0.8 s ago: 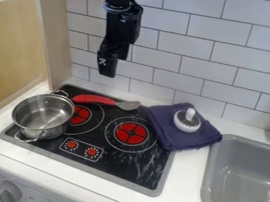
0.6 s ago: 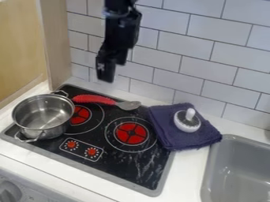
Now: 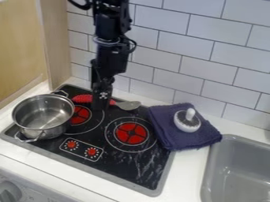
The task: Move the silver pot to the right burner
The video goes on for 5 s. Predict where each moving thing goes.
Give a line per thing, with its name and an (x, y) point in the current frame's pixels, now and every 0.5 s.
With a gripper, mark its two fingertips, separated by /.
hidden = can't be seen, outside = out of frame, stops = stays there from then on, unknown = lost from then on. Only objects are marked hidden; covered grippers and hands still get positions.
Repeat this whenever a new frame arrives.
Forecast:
silver pot: (43, 116) (43, 116) (43, 116) (43, 116) (44, 115) (44, 113) (43, 107) (41, 99) (53, 105) (85, 130) (96, 139)
black robot gripper: (100, 110)/(97, 89) (85, 112)/(70, 92) (76, 120)/(56, 99) (66, 134)/(48, 111) (61, 136)/(49, 118) (58, 135)/(52, 123) (57, 132)/(52, 122) (57, 130)/(52, 120) (68, 139)/(63, 128) (96, 164)/(91, 152) (102, 173)/(99, 159)

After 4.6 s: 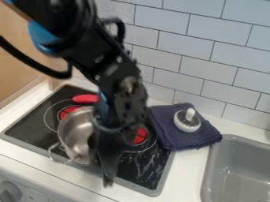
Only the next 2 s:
silver pot: (91, 135) (98, 140) (104, 145) (111, 150) (115, 152)
black robot gripper: (101, 170)/(97, 157) (102, 174)/(100, 160) (103, 179)/(103, 163) (105, 180)/(106, 164) (104, 177)/(104, 162)

